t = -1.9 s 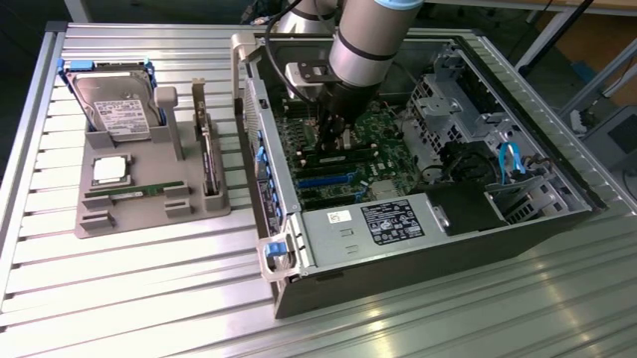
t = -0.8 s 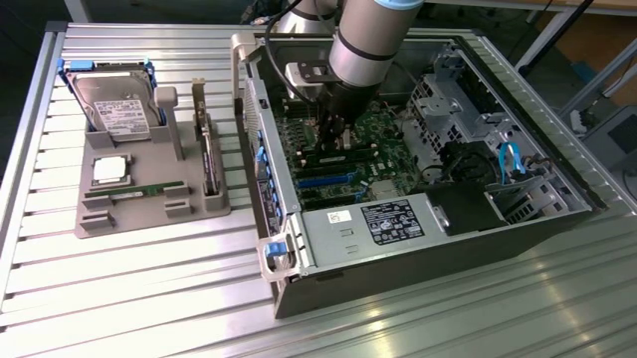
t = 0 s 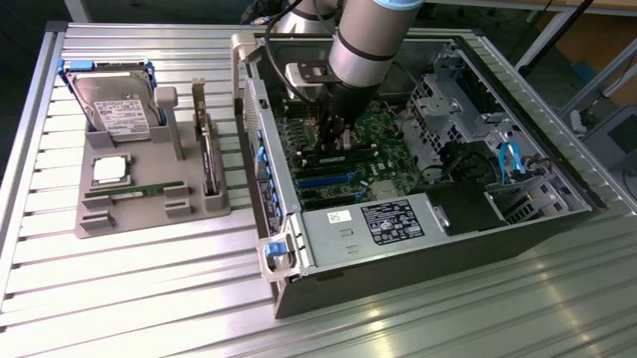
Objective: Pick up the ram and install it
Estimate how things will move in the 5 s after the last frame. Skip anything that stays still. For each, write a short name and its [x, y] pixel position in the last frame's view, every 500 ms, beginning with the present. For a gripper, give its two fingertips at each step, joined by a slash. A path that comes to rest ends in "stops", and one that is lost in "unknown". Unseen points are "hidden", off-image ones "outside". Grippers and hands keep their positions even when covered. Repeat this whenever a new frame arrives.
black robot gripper: [322, 155]/[322, 152] [323, 152]/[323, 149] [324, 149]/[324, 146] [325, 143]/[325, 140] [328, 132]/[328, 129] [330, 122]/[330, 119] [333, 115]/[333, 112] [334, 111]/[334, 108] [335, 109]/[335, 106] [344, 109]/[344, 106] [354, 108]/[354, 105]

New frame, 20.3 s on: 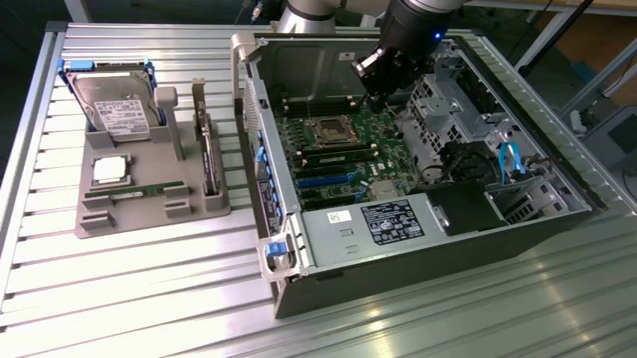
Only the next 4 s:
black robot gripper: [377, 111]/[374, 111] [377, 111]/[374, 111] [376, 111]/[373, 111] [372, 111]/[369, 111] [367, 111]/[364, 111] stops

